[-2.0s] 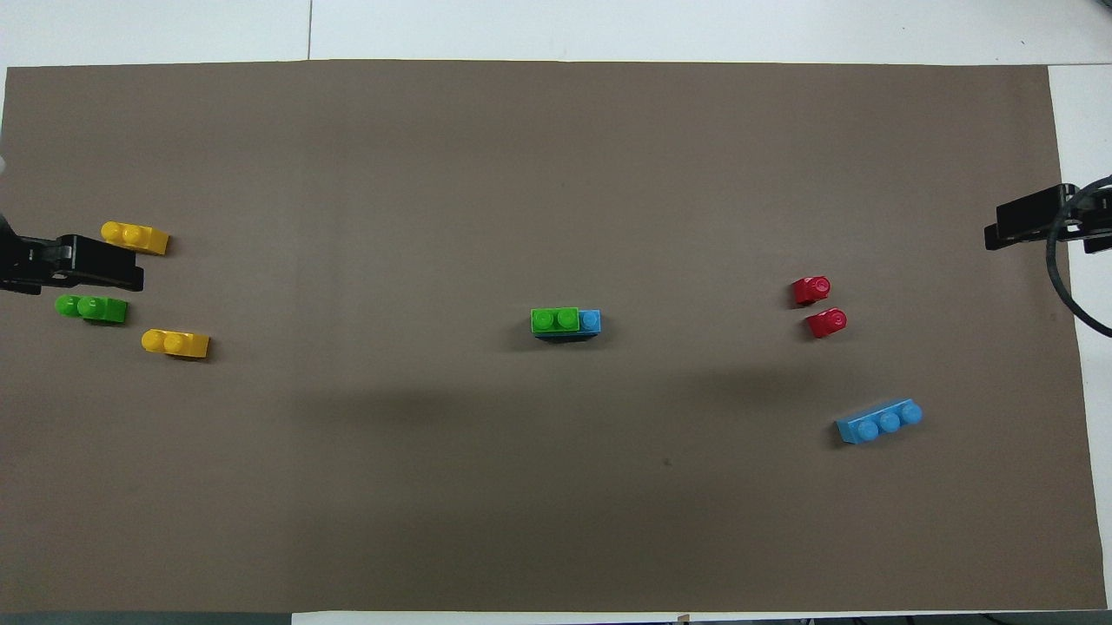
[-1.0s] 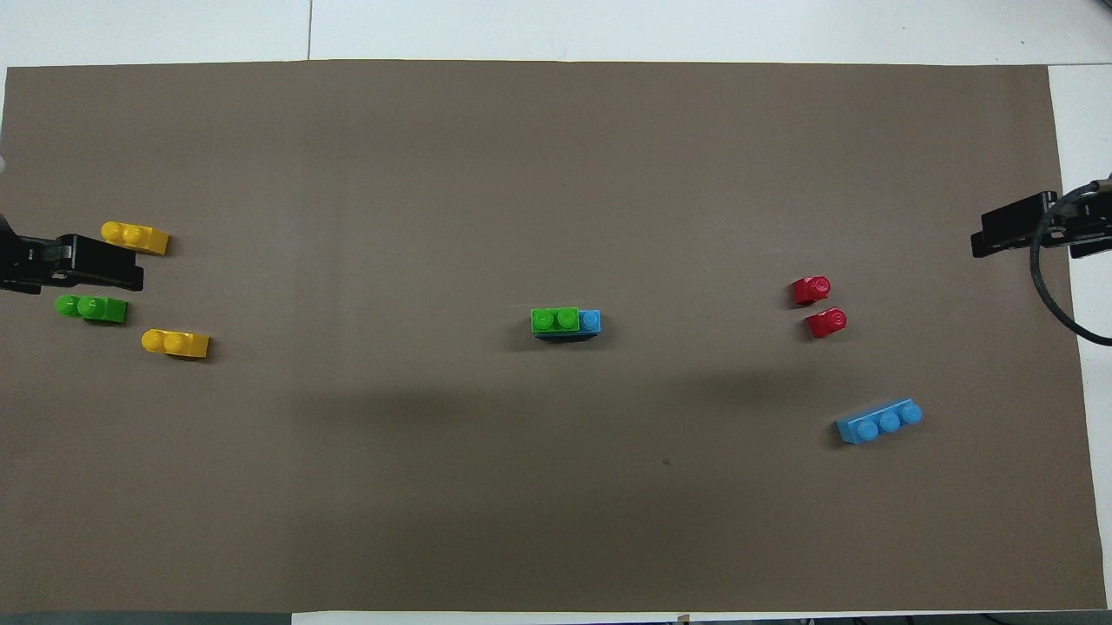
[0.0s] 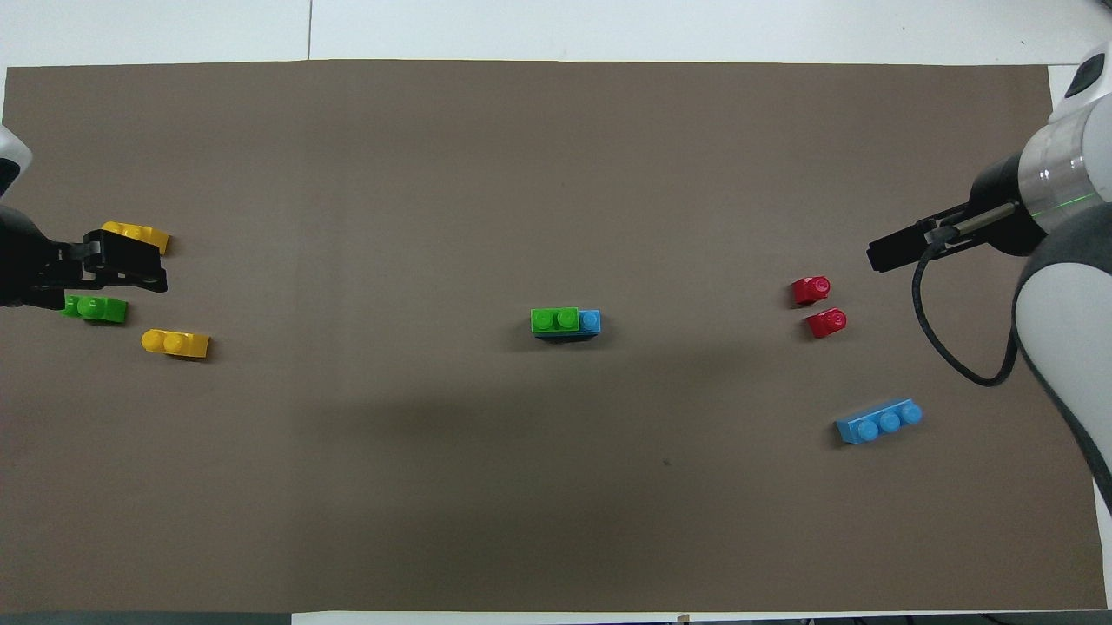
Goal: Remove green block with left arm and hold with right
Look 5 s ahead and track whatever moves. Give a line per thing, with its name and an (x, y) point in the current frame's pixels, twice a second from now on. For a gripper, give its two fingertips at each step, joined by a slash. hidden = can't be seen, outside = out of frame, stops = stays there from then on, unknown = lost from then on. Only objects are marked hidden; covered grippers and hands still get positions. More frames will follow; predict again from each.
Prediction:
robot's left gripper: (154, 279)/(57, 295) (196, 279)/(104, 317) (257, 290)/(183, 355) (303, 303)/(251, 381) (365, 309)/(343, 395) (418, 321)/(412, 406) (488, 331)/(490, 408) (512, 326)/(519, 398) (517, 309)/(527, 378) (515, 288)/(528, 356) (521, 279)/(534, 344)
robot's right gripper: (959, 231)/(877, 258) (887, 215)/(826, 263) (811, 225)/(782, 287) (715, 231)/(699, 297) (663, 259)/(652, 324) (638, 277)/(635, 340) (600, 291)/(600, 352) (597, 292)/(598, 353) (591, 291)/(591, 352) (586, 294)/(585, 353) (584, 299)/(583, 347)

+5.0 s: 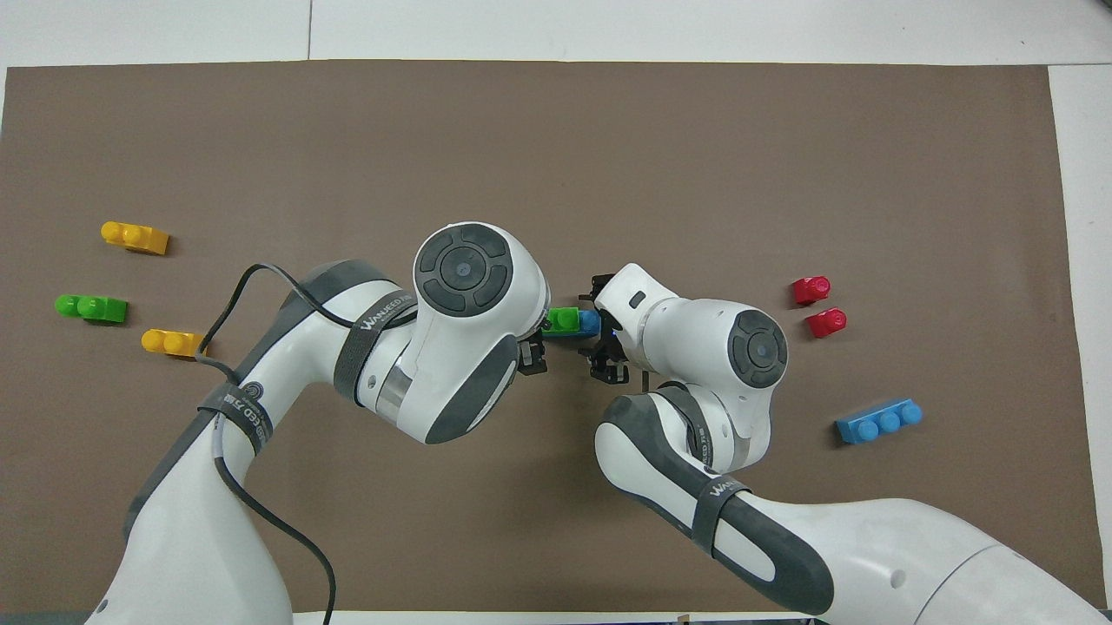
green block: (554, 321) (556, 325) (558, 323) (558, 323) (558, 319) (548, 313) (523, 297) (468, 280) (386, 267) (296, 259) (242, 260)
blue block: (566, 325) (568, 326) (570, 325) (570, 325) (570, 322) (568, 321) (568, 321) (571, 305) (633, 267) (757, 222) (863, 208)
robot's left gripper: (521, 279)/(534, 344) (523, 284)/(537, 348) (529, 287)/(545, 348) (537, 293)/(551, 347) (541, 305)/(547, 330) (537, 302)/(542, 326) (507, 289)/(513, 314) (453, 270)/(456, 294) (373, 253)/(373, 277) (284, 245)/(281, 269) (228, 244)/(224, 267)
robot's right gripper: (584, 299)/(584, 348) (581, 310)/(581, 334) (583, 309)/(582, 331) (584, 309)/(582, 331) (584, 308)/(583, 330) (584, 307)/(583, 329) (584, 307)/(582, 329) (588, 299)/(585, 321) (646, 261)/(640, 285) (779, 221)/(768, 244) (887, 211)/(871, 231)

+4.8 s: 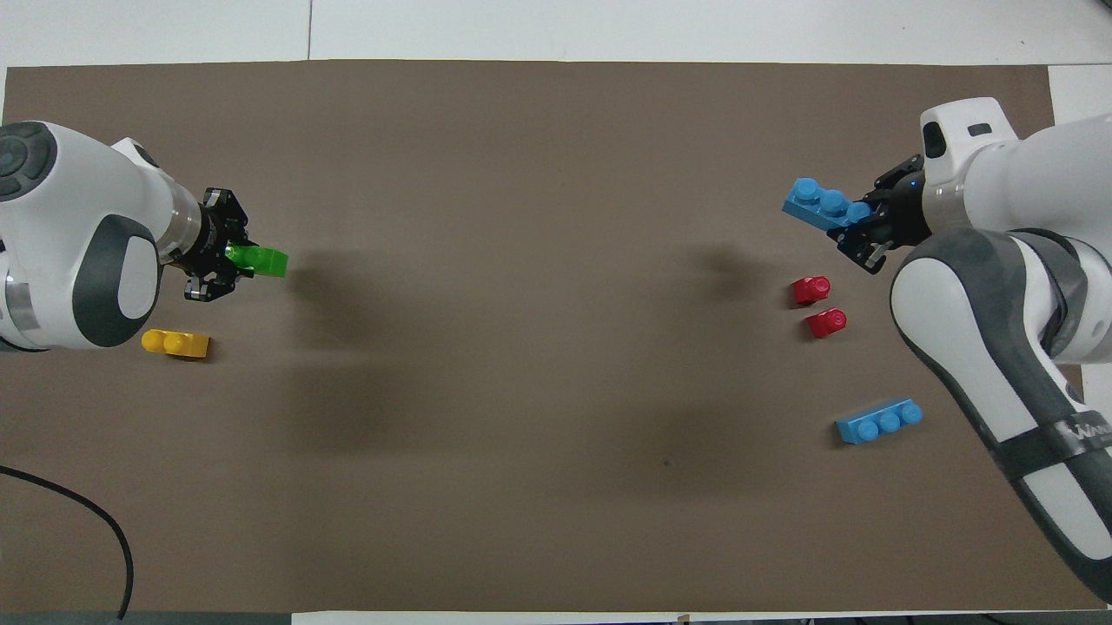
green block: (257, 260) (225, 260) stops
blue block: (827, 208) (905, 208) (909, 212) (900, 215) (892, 218) (887, 226) stops
robot's left gripper: (249, 246)/(244, 270) (216, 245)/(211, 268) (211, 246)/(205, 268) (207, 245)/(200, 267) (208, 245)/(201, 266) (211, 243)/(203, 264) (215, 243)/(203, 270) (207, 227)/(180, 283) (189, 218)/(154, 275) (171, 230)/(108, 270) (149, 225)/(70, 250)
robot's right gripper: (847, 212)/(833, 234) (927, 215)/(906, 230) (923, 228)/(899, 234) (911, 222)/(887, 228) (901, 233)/(878, 237) (897, 240)/(874, 243) (907, 251)/(861, 258) (923, 243)/(860, 252) (954, 259)/(886, 269) (969, 280)/(893, 294) (992, 293)/(911, 304)

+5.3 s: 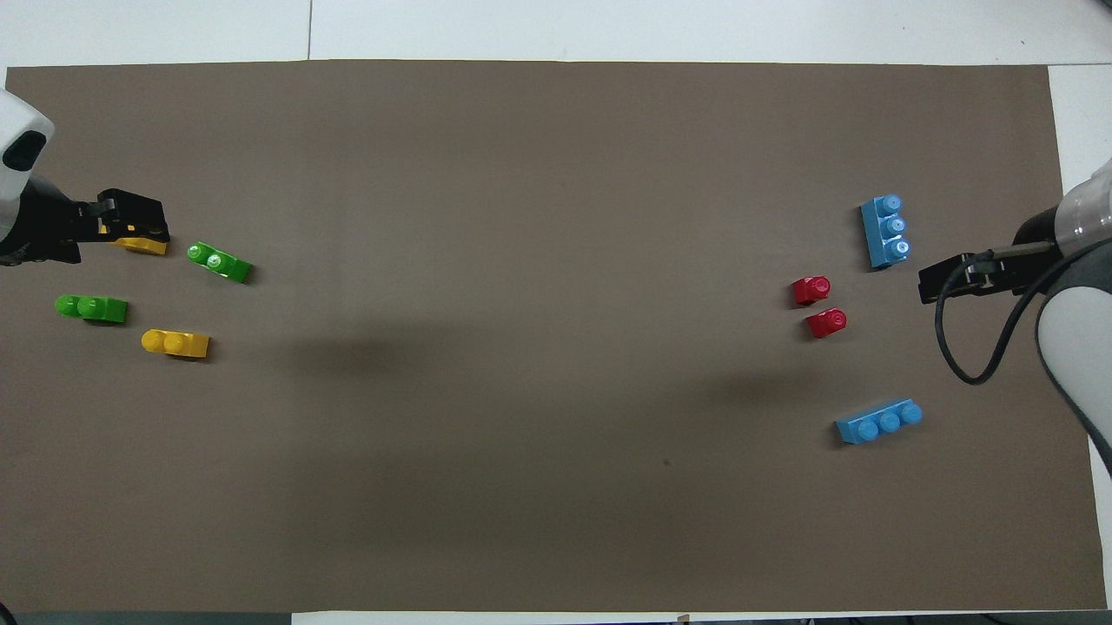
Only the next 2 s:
robot's left gripper: (158, 231)/(74, 250) (162, 248)/(71, 257) (150, 261)/(58, 267) (141, 266)/(49, 272) (142, 269)/(49, 276)
robot's right gripper: (1011, 285)/(926, 293) (1031, 257)/(943, 259) (1051, 269)/(961, 270) (1074, 260)/(982, 256) (1075, 259)/(982, 255)

